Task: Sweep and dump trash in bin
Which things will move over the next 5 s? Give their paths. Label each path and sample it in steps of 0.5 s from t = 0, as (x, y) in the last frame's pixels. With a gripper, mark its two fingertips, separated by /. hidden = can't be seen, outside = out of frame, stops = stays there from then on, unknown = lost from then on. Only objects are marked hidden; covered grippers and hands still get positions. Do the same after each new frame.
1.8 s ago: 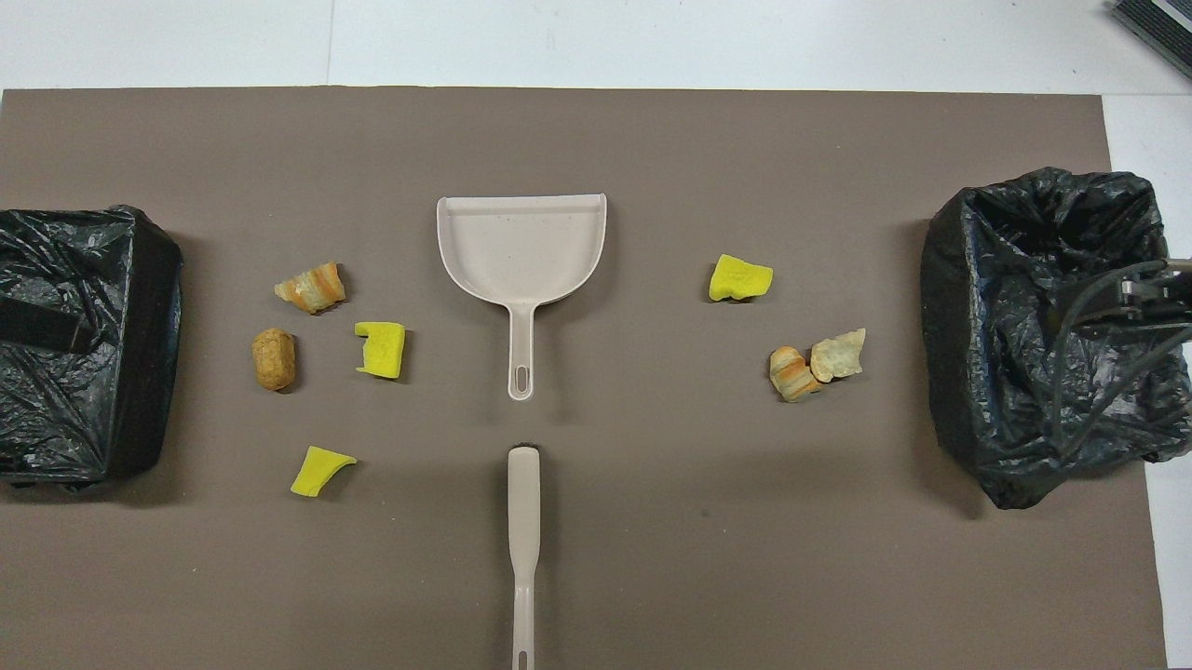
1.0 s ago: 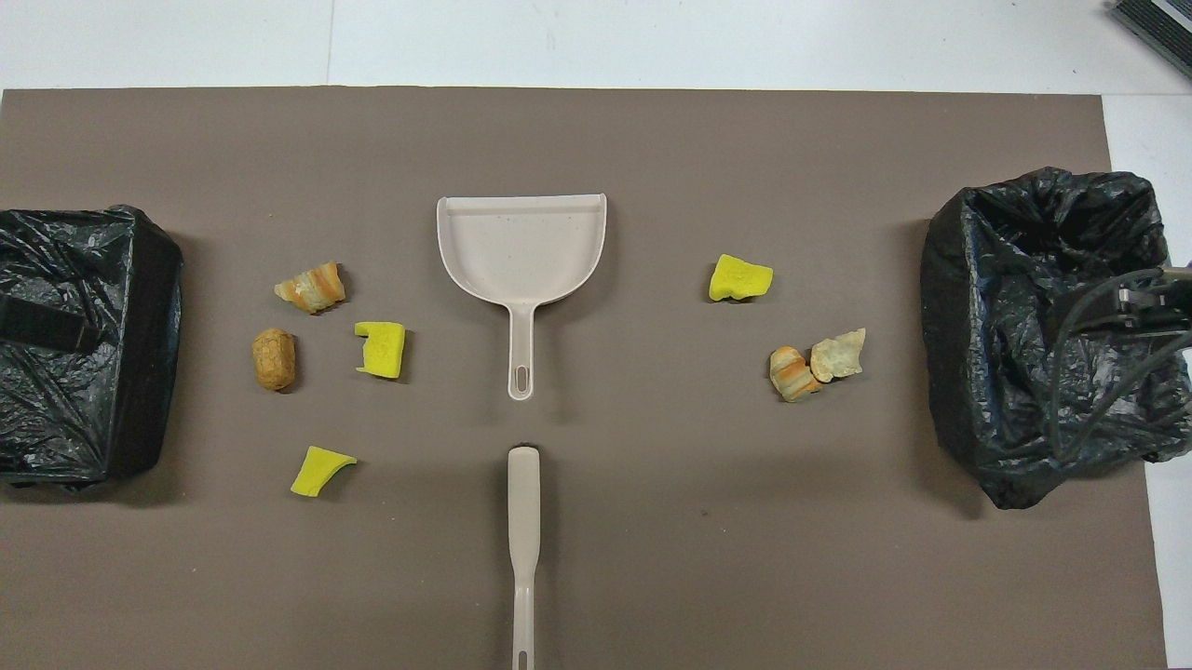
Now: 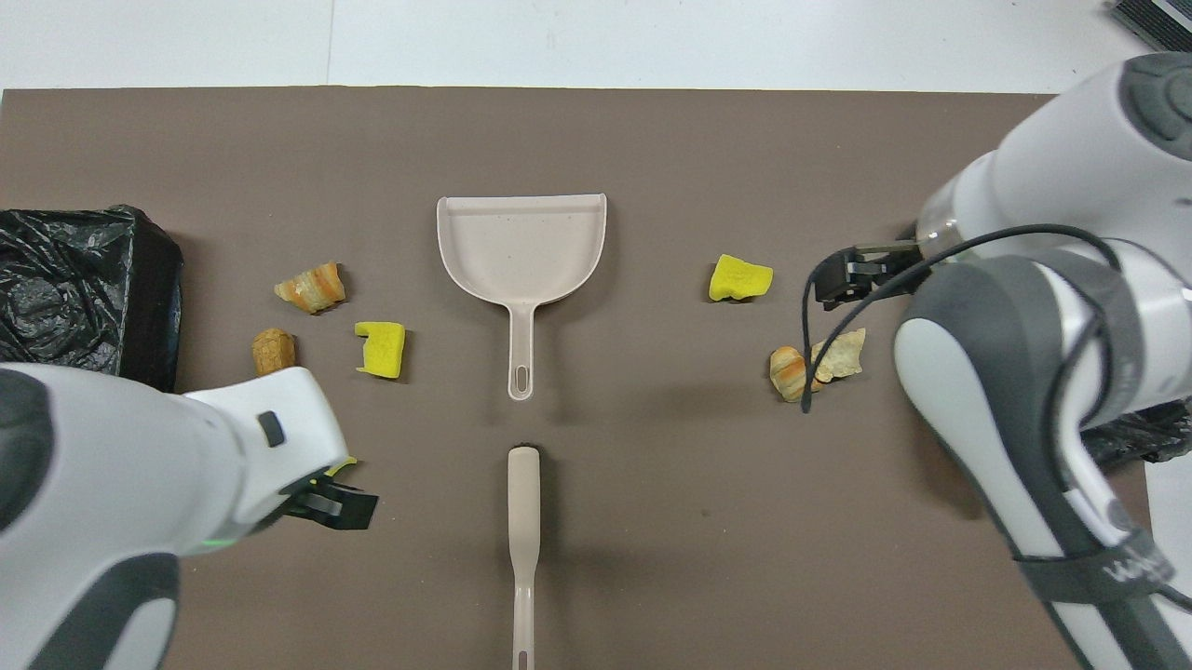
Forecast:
beige dustpan: (521, 275) (521, 275) (521, 275) (521, 275) (532, 265) (558, 242) (573, 255) (574, 335) (590, 395) (580, 397) (568, 389)
beige hand brush: (523, 557) (523, 557) (523, 557) (523, 557) (521, 562) (468, 529) (346, 450) (235, 389) (207, 357) (257, 365) (352, 393)
striped croissant piece: (311, 289) (311, 289) (311, 289) (311, 289) (311, 289) (311, 289) (311, 289) (311, 289) (311, 289) (326, 289) (418, 291)
brown nugget: (274, 357) (274, 357) (274, 357) (274, 357) (274, 357) (274, 357) (274, 357) hidden (274, 357) (295, 364) (388, 392)
yellow sponge piece: (380, 348) (380, 348) (380, 348) (380, 348) (380, 348) (380, 348) (380, 348) (380, 348) (380, 348) (383, 348) (418, 347)
robot's left gripper: (351, 499)/(257, 470) (486, 541)/(402, 523) (552, 605)/(478, 588) (562, 618)/(493, 604) (535, 617)/(513, 613) (499, 592)/(477, 591) (369, 505)/(346, 510) (249, 425)/(226, 429) (216, 409)/(194, 409) (254, 413)/(233, 410) (352, 444)/(333, 439)
robot's right gripper: (912, 297)/(827, 299) (739, 290)/(664, 287) (602, 310)/(532, 305) (556, 342)/(488, 345) (542, 336)/(519, 337) (580, 299)/(556, 299) (641, 310)/(620, 322) (656, 341)/(649, 364) (670, 379)/(668, 402) (654, 382)/(653, 406) (642, 375)/(641, 397)

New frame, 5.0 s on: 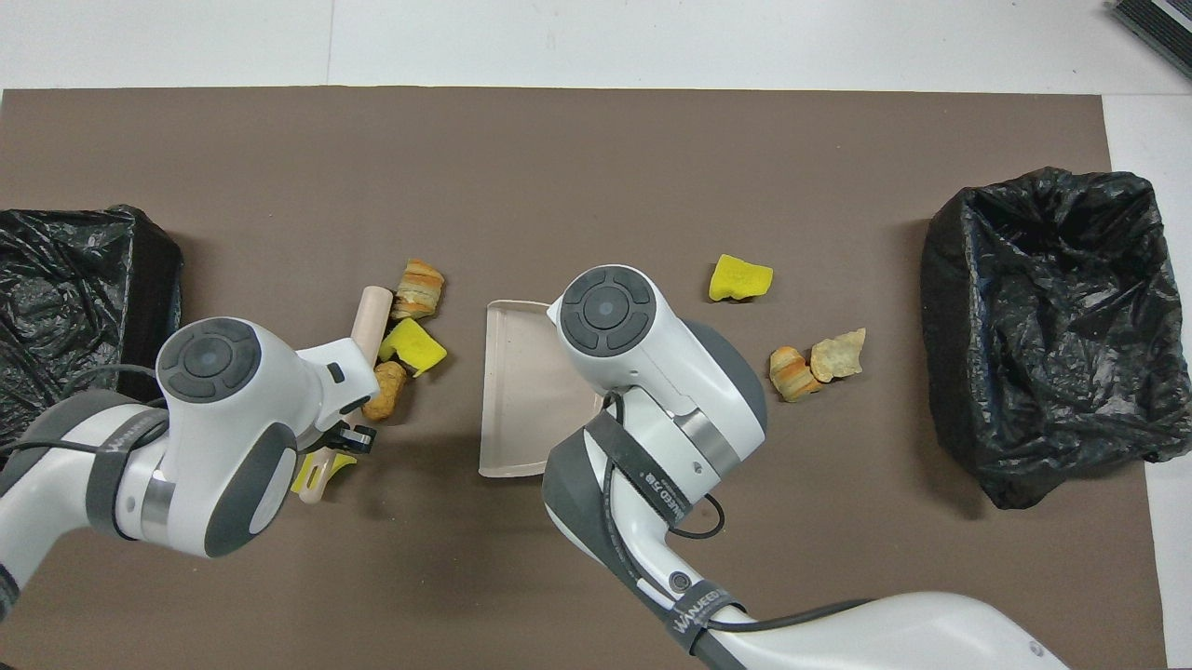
beige hand brush: (348, 391) (452, 442) (481, 446) (353, 474) (272, 540) (321, 507) (380, 466) (455, 457) (491, 453) (412, 401) (349, 326)
striped croissant piece: (417, 290) (442, 296) stops
brown nugget: (384, 391) (495, 428) (527, 432) (531, 430) (531, 430) (532, 430) (532, 430) (552, 426) (571, 423) stops
yellow sponge piece: (414, 346) (523, 375) (552, 377) (555, 374) (555, 374) (557, 373) (558, 373) (569, 364) (579, 356) stops
yellow sponge wedge: (320, 471) hidden hidden hidden (324, 471) (372, 447) (424, 422) (495, 405) (549, 398) stops
robot's left gripper: (348, 441)/(329, 437) (454, 496)/(436, 490) (495, 491)/(475, 490) (366, 524)/(343, 525) (285, 580)/(260, 587) (315, 581)/(293, 593) (411, 499)/(394, 510) (507, 502)/(488, 507) (519, 509)/(499, 511) (417, 459)/(396, 456) (332, 362)/(313, 356)

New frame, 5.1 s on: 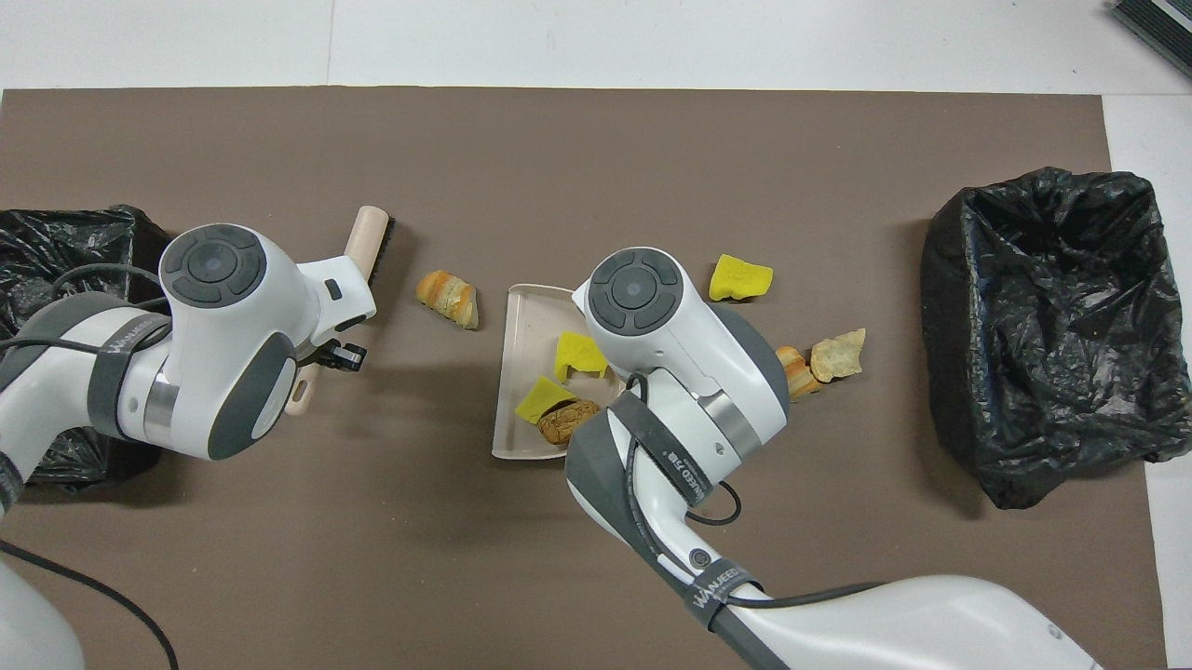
beige dustpan: (581, 374) (582, 374) (588, 374) (629, 360) (717, 339) (859, 320) (990, 327) (1123, 331) (1178, 330) (1190, 339) (1190, 328)
beige hand brush: (339, 309) (382, 352) (472, 410) (446, 418) (471, 455) (540, 540) (536, 573) (538, 586) stops
striped croissant piece: (447, 298) (458, 304) (547, 366) (584, 354) (668, 334) (813, 316) (945, 322) (1080, 324) (1099, 325) (1075, 267) (1066, 249)
brown nugget: (568, 423) (568, 423) (573, 424) (620, 411) (719, 394) (869, 382) (1002, 388) (1136, 394) (1169, 399) (1138, 406) (1127, 408)
yellow sponge piece: (579, 356) (580, 357) (594, 368) (637, 348) (728, 321) (874, 302) (1006, 308) (1147, 312) hidden (1138, 331) (1128, 316)
yellow sponge wedge: (544, 400) (544, 401) (545, 411) (591, 402) (682, 384) (828, 370) (957, 376) (1088, 378) (1104, 376) (1110, 364) (1112, 361)
robot's left gripper: (332, 358)/(313, 352) (370, 398)/(353, 388) (452, 450)/(436, 439) (427, 460)/(408, 452) (474, 495)/(453, 492) (554, 589)/(534, 591) (553, 644)/(533, 647) (555, 643)/(530, 645) (572, 594)/(497, 591) (456, 431)/(370, 422) (283, 342)/(179, 333)
robot's right gripper: (662, 365)/(659, 387) (662, 365)/(660, 387) (666, 366)/(664, 388) (712, 335)/(714, 358) (822, 304)/(826, 331) (973, 285)/(979, 312) (1116, 292)/(1123, 320) outside outside outside outside

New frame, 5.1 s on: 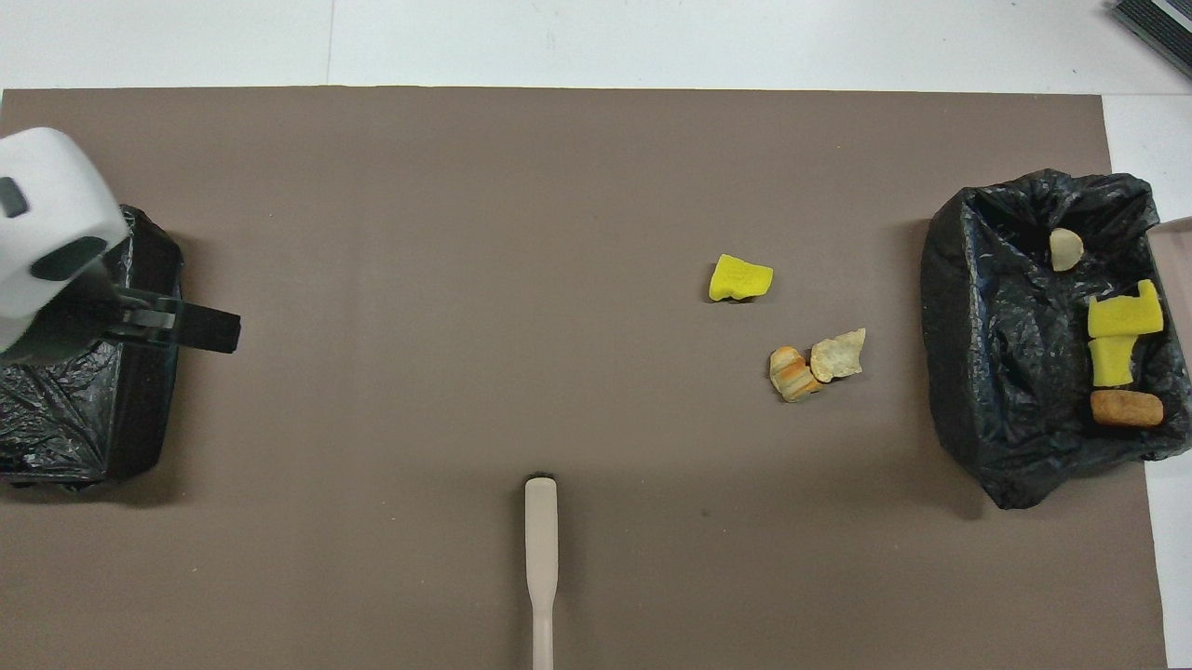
beige dustpan: (1190, 324) (1103, 305) (950, 287) (777, 271) (654, 284) (567, 303) (548, 300) stops
robot's left gripper: (228, 337)/(118, 322) (167, 310)/(51, 292) (113, 309)/outside (111, 324)/outside (110, 332)/outside (112, 347)/outside (120, 348)/(1, 335) (239, 328)/(133, 309) (432, 339)/(343, 329) (547, 368)/(469, 366) (577, 370)/(506, 374)
robot's right gripper: outside outside (1086, 282)/(1083, 312) (890, 312)/(876, 335) (722, 354)/(701, 366) (590, 375)/(567, 378) (587, 361)/(534, 362) (617, 404)/(544, 409) (590, 543)/(514, 547) (581, 631)/(509, 637) (567, 642)/(525, 644)

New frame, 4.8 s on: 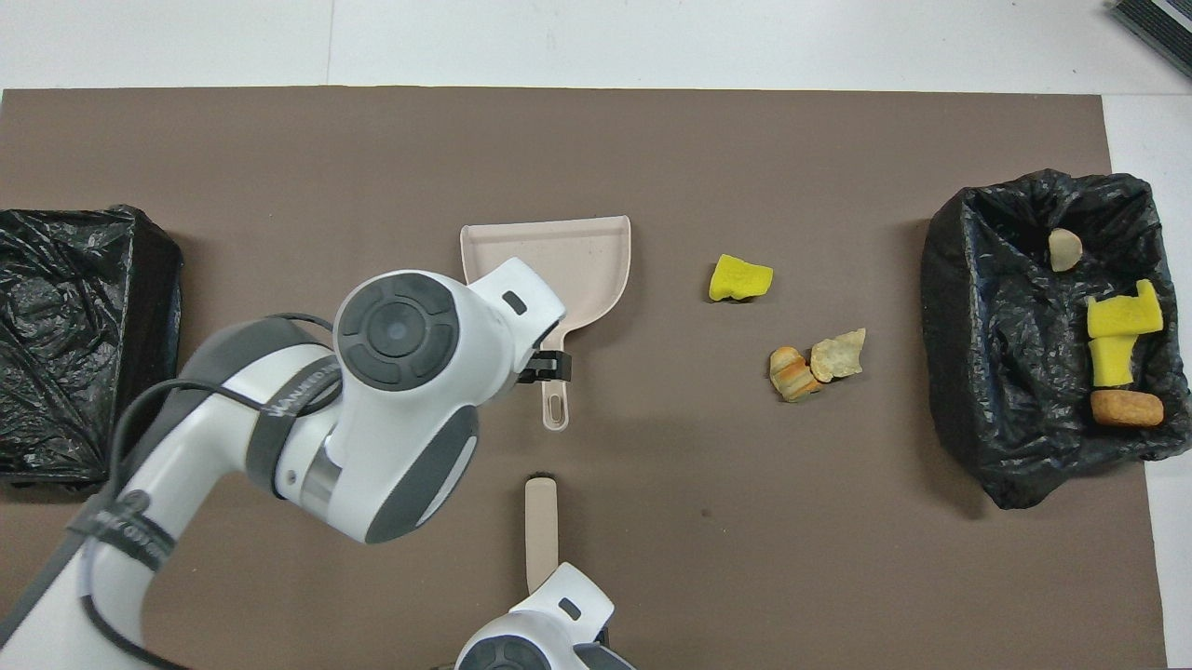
beige dustpan: (548, 300) (548, 300) (548, 300) (547, 300) (543, 303) (537, 308) (532, 314) (548, 336) (554, 346) (561, 361) (564, 378)
beige hand brush: (542, 586) (546, 585) (604, 564) (692, 519) (753, 485) (808, 461) (863, 438) (862, 419) (821, 418) (773, 400) (683, 380)
yellow sponge piece: (739, 279) (739, 279) (739, 279) (739, 279) (739, 279) (739, 279) (739, 279) (739, 279) (739, 279) (733, 276) (669, 244)
striped croissant piece: (793, 374) (793, 374) (793, 374) (793, 374) (793, 374) (793, 374) (793, 374) (788, 375) (750, 385) (721, 392) (667, 388)
pale bread scrap: (838, 356) (838, 356) (838, 356) (838, 356) (838, 356) (838, 356) (838, 356) (830, 354) (787, 355) (737, 341) (638, 328)
robot's left gripper: (576, 371)/(503, 373) (576, 373)/(507, 378) (572, 387)/(517, 389) (561, 382)/(536, 383) (535, 371)/(512, 369) (476, 372)/(456, 360) (441, 368)/(428, 349) (457, 389)/(448, 368) (461, 399)/(452, 377) (467, 422)/(459, 400) (464, 426)/(457, 403)
robot's right gripper: (579, 643)/(512, 648) (559, 634)/(539, 633) (618, 605)/(598, 601) (699, 573)/(678, 568) (776, 510)/(756, 505) (866, 467)/(844, 464) (905, 465)/(884, 461) (863, 460)/(843, 457) (815, 454)/(796, 453) (720, 421)/(702, 423) (671, 413)/(654, 419)

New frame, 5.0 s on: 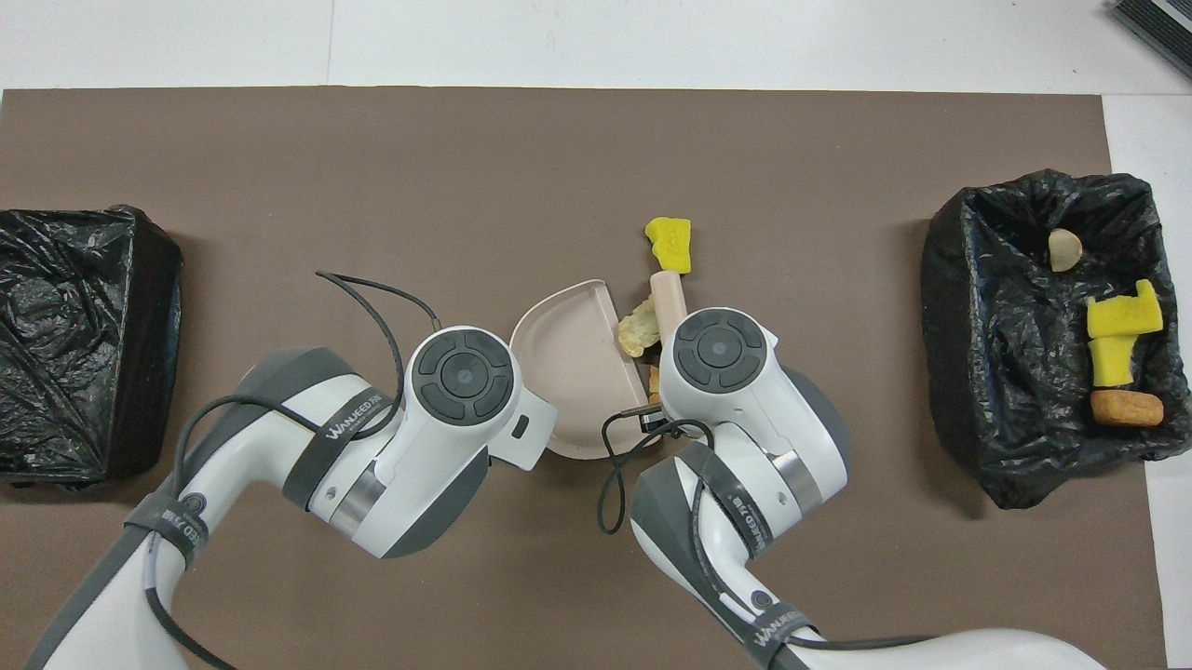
beige hand brush: (682, 381) (722, 330) (749, 290) (717, 305) (664, 347) (650, 369) (651, 402) (700, 407) (709, 416) (645, 429) (621, 424)
yellow sponge piece: (669, 244) (668, 244) (667, 244) (645, 265) (607, 295) (598, 297) (596, 353) (648, 362) (683, 355) (645, 360) (596, 358)
striped croissant piece: (667, 387) (659, 397) (653, 403) (651, 400) (650, 398) (650, 396) hidden hidden (649, 399) (612, 407) (586, 411)
pale bread scrap: (639, 328) (612, 333) (593, 335) (592, 332) (588, 333) (583, 341) (573, 389) (567, 402) (564, 398) stops
robot's right gripper: (671, 413)/(654, 419) (722, 373)/(704, 379) (782, 319)/(766, 327) (746, 314)/(732, 325) (697, 364)/(685, 377) (683, 411)/(670, 423) (700, 436)/(686, 449) (765, 429)/(749, 439) (749, 455)/(731, 460) (657, 480)/(639, 484) (640, 470)/(621, 473)

